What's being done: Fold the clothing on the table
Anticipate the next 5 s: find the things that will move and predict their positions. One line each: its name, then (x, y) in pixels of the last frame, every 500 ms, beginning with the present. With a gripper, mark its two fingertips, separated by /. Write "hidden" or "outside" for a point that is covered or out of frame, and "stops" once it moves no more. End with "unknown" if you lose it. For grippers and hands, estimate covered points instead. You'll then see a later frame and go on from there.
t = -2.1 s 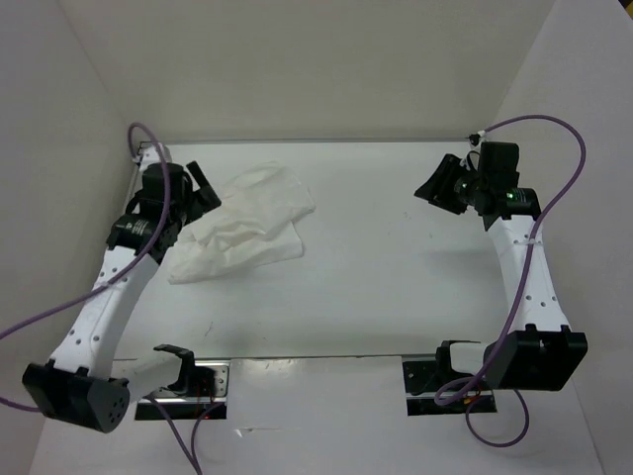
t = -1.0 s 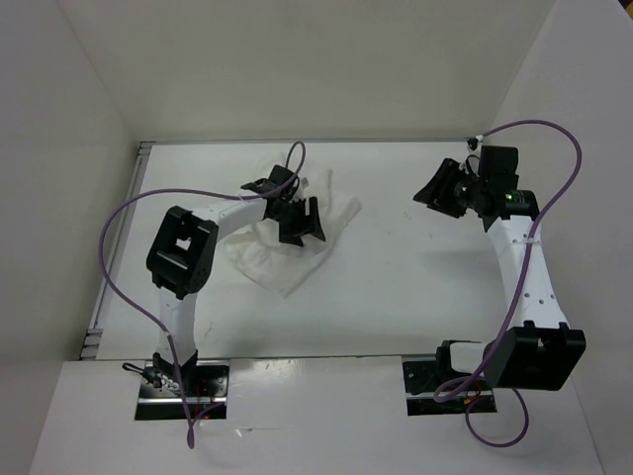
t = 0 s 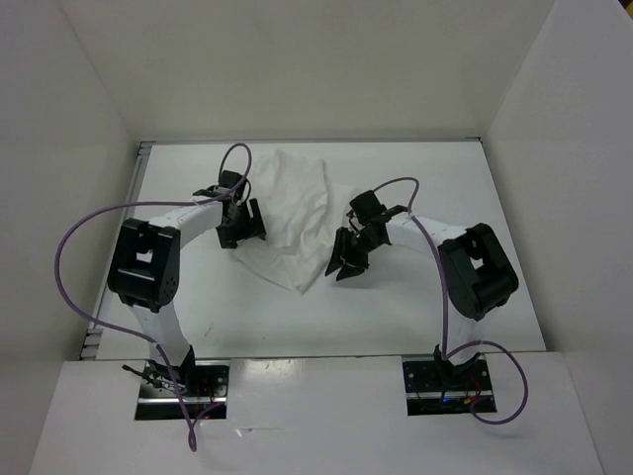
white pleated skirt: (293, 220) (304, 220) (308, 221) (311, 220) (315, 218) (324, 221) (335, 225) (344, 245) (354, 275) (360, 286) (348, 238)
robot's left gripper: (239, 246)/(263, 238) (259, 253)/(282, 245) (261, 253)/(283, 245) (262, 254)/(284, 245) (260, 240)/(281, 230) (251, 235)/(273, 224) (256, 225)/(277, 214) (247, 247)/(269, 235) (268, 257)/(289, 247) (306, 272)/(306, 272) (291, 224)/(291, 224)
robot's right gripper: (326, 274)/(335, 278) (319, 274)/(329, 279) (332, 269)/(341, 273) (335, 277)/(343, 281) (353, 253)/(353, 253) (320, 207)/(320, 207) (363, 170)/(363, 170) (388, 284)/(388, 284) (372, 321)/(391, 322) (373, 300)/(377, 301) (364, 250)/(367, 251)

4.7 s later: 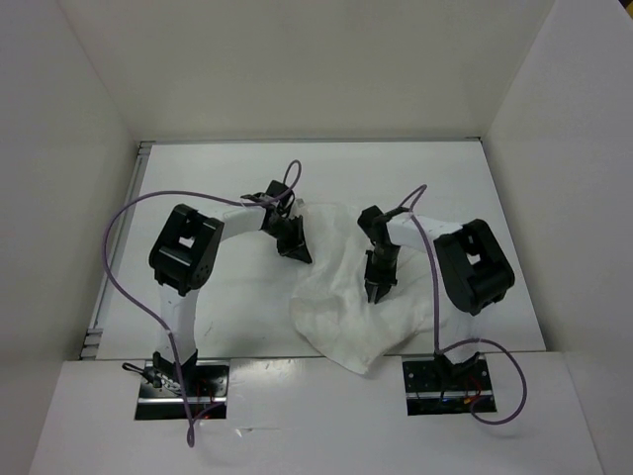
white pleated skirt: (358, 282) (339, 200) (338, 195) (338, 195) (338, 195) (344, 197) (344, 197) (343, 209) (342, 222) stops
robot's left gripper: (310, 261)/(310, 261) (278, 199)/(282, 197) (288, 236)/(302, 223) (293, 231)/(306, 217) (291, 224)/(304, 211) (304, 228)/(304, 228) (303, 230)/(303, 230) (291, 242)/(291, 242) (281, 285)/(298, 279) (290, 286)/(303, 279) (304, 277)/(312, 271)
robot's right gripper: (371, 299)/(374, 300) (363, 208)/(370, 210) (380, 208)/(392, 211) (389, 214)/(401, 217) (389, 221)/(401, 224) (385, 236)/(401, 241) (381, 250)/(392, 254) (406, 246)/(406, 246) (414, 243)/(426, 250) (413, 237)/(428, 244) (411, 244)/(425, 250)

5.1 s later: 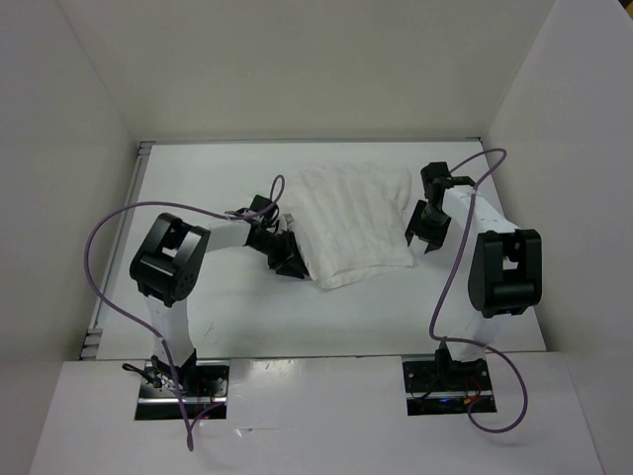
white pleated skirt: (345, 222) (346, 222) (345, 222) (345, 224) (340, 222) (331, 217) (328, 216) (328, 216) (331, 216) (330, 216) (337, 218)
robot's left gripper: (304, 276)/(309, 274) (298, 274)/(311, 266) (301, 279)/(310, 273) (305, 280)/(305, 280) (288, 265)/(288, 265) (272, 257)/(275, 254) (258, 248)/(273, 238) (266, 275)/(277, 266) (287, 271)/(287, 271) (286, 271)/(286, 271) (281, 273)/(286, 270)
robot's right gripper: (411, 245)/(425, 251) (411, 245)/(425, 251) (411, 244)/(426, 250) (407, 251)/(421, 256) (394, 258)/(394, 258) (387, 260)/(387, 260) (386, 224)/(398, 227) (393, 242)/(407, 244) (392, 247)/(406, 250) (390, 267)/(390, 267) (397, 268)/(397, 268)

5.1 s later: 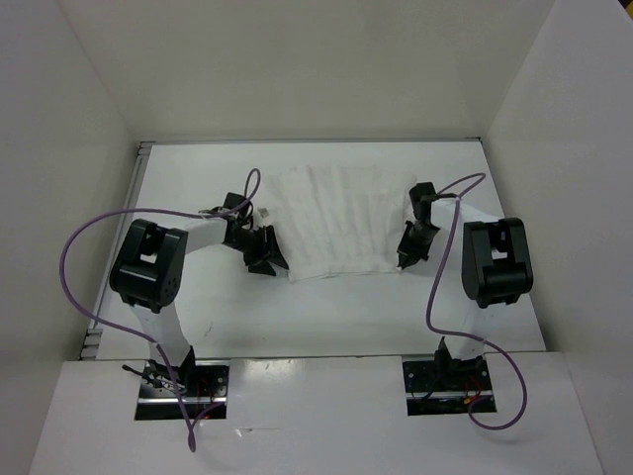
white pleated skirt: (338, 219) (340, 221) (329, 219) (324, 220) (324, 221) (324, 221) (323, 221) (323, 221) (322, 222) (320, 225) (320, 227)
robot's left gripper: (276, 274)/(287, 268) (272, 273)/(284, 266) (281, 272)/(285, 269) (277, 272)/(277, 272) (262, 276)/(274, 265) (268, 267)/(272, 263) (274, 266)/(279, 262) (278, 266)/(280, 264) (272, 267)/(272, 267) (260, 273)/(266, 268) (259, 276)/(267, 269)
robot's right gripper: (401, 268)/(401, 268) (407, 267)/(407, 267) (376, 276)/(376, 276) (382, 276)/(382, 276) (387, 275)/(387, 275) (387, 275)/(387, 275) (383, 277)/(383, 277) stops

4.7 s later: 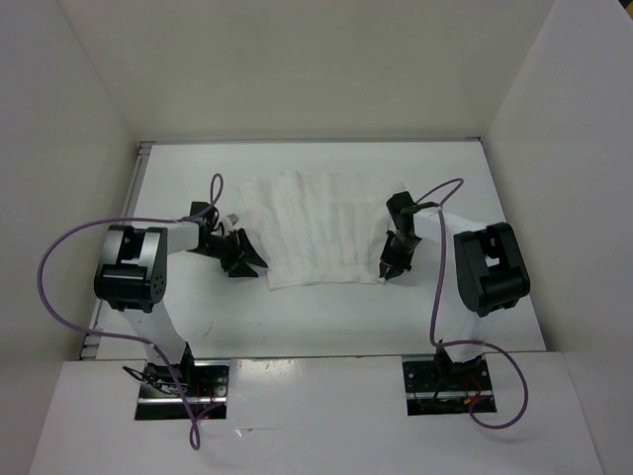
white pleated skirt: (319, 227) (320, 227) (320, 223) (330, 197) (326, 216) (320, 217) (324, 186) (328, 218) (331, 220) (328, 180) (324, 200)
robot's left gripper: (258, 275)/(266, 267) (266, 278)/(272, 271) (278, 278)/(278, 278) (273, 163)/(273, 163) (257, 191)/(257, 191) (269, 195)/(269, 195) (262, 140)/(262, 140) (279, 297)/(279, 297) (285, 240)/(285, 240) (261, 152)/(261, 152) (248, 197)/(248, 197)
robot's right gripper: (382, 277)/(385, 279) (380, 277)/(385, 280) (382, 275)/(382, 275) (399, 151)/(399, 151) (415, 186)/(415, 186) (383, 214)/(383, 214) (406, 131)/(406, 131) (381, 317)/(381, 317) (385, 247)/(385, 247) (409, 151)/(409, 151) (405, 212)/(405, 212)

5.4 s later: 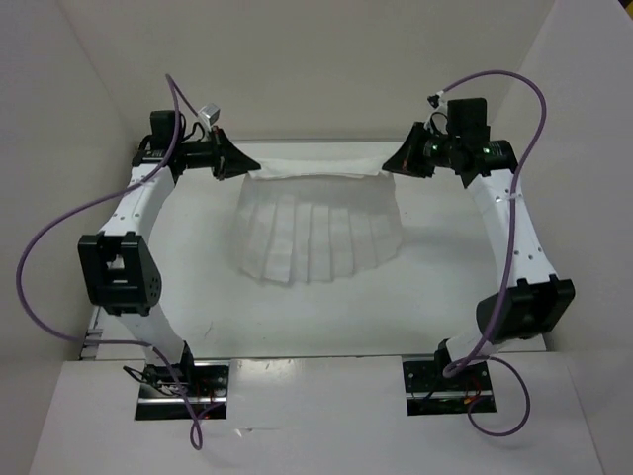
white pleated skirt: (319, 218) (321, 150) (326, 238) (331, 258) (331, 253) (331, 248) (326, 250) (321, 253) stops
robot's left gripper: (259, 166)/(259, 166) (259, 158)/(259, 158) (274, 290)/(274, 290) (274, 281)/(274, 281) (283, 244)/(283, 244) (273, 260)/(273, 260) (274, 255)/(274, 255) (271, 252)/(271, 252) (250, 216)/(257, 204) (264, 243)/(266, 241) (262, 245)/(262, 245)
robot's right gripper: (387, 167)/(387, 167) (390, 166)/(390, 166) (384, 308)/(384, 308) (387, 303)/(387, 303) (385, 260)/(385, 260) (391, 279)/(391, 279) (386, 269)/(386, 269) (380, 244)/(380, 244) (382, 191)/(389, 198) (389, 200)/(402, 208) (361, 232)/(371, 239)

